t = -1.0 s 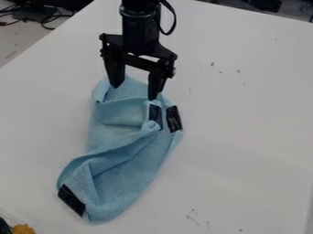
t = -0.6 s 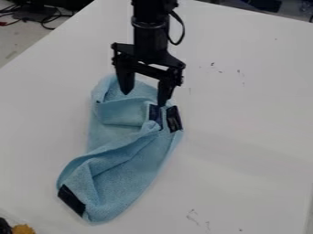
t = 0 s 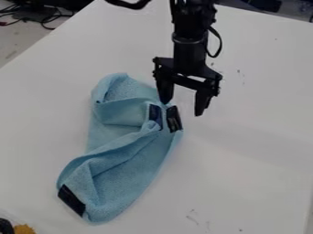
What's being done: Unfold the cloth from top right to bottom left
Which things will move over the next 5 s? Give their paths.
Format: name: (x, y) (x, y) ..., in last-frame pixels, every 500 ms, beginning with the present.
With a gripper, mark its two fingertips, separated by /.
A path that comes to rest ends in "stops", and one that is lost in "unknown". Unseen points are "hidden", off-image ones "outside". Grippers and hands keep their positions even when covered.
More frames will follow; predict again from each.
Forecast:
black robot gripper: (165, 104)/(198, 116) (153, 121)/(184, 129) (154, 126)/(177, 132) (155, 131)/(170, 135) (156, 136)/(163, 138) (153, 126)/(168, 130) (150, 115)/(174, 122) (151, 120)/(170, 125) (152, 125)/(166, 128) (153, 116)/(163, 118) (154, 97)/(159, 99)

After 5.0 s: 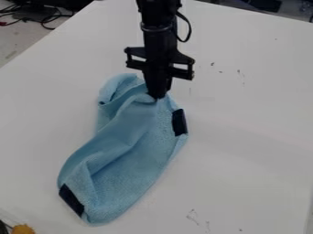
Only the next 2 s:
light blue cloth: (127, 149) (118, 151) (96, 148) (88, 151) (84, 154)
black robot gripper: (154, 97)/(159, 99) (109, 97)/(115, 98) (27, 101)/(32, 103) (6, 136)/(10, 138) (0, 146)/(0, 148)

